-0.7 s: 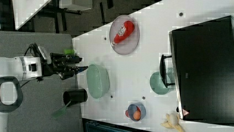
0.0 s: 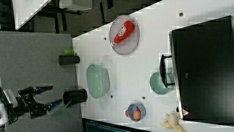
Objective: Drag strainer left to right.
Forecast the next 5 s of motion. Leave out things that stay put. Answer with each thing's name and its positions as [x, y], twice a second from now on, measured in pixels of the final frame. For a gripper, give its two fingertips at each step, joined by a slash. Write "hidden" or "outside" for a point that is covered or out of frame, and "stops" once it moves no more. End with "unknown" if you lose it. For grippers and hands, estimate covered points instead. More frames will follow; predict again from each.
green oval strainer: [98, 81] [98, 81] [98, 81] [98, 82] [99, 82] [101, 81] [107, 80] [115, 79] [126, 78] [133, 79] [139, 79]
black robot gripper: [53, 88]/[62, 100] [71, 86]/[74, 98] [82, 83]/[84, 96] [91, 80]/[93, 93] [99, 76]/[102, 91] [103, 74]/[105, 90] [110, 73]/[112, 89] [119, 71]/[121, 88] [132, 69]/[133, 87] [140, 69]/[142, 88] [147, 69]/[148, 89]

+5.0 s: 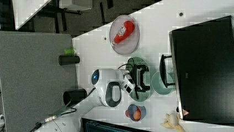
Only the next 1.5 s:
black robot gripper: [148, 69]/[150, 89] [127, 74]/[130, 92] [105, 79]/[111, 96] [86, 83]/[94, 100]

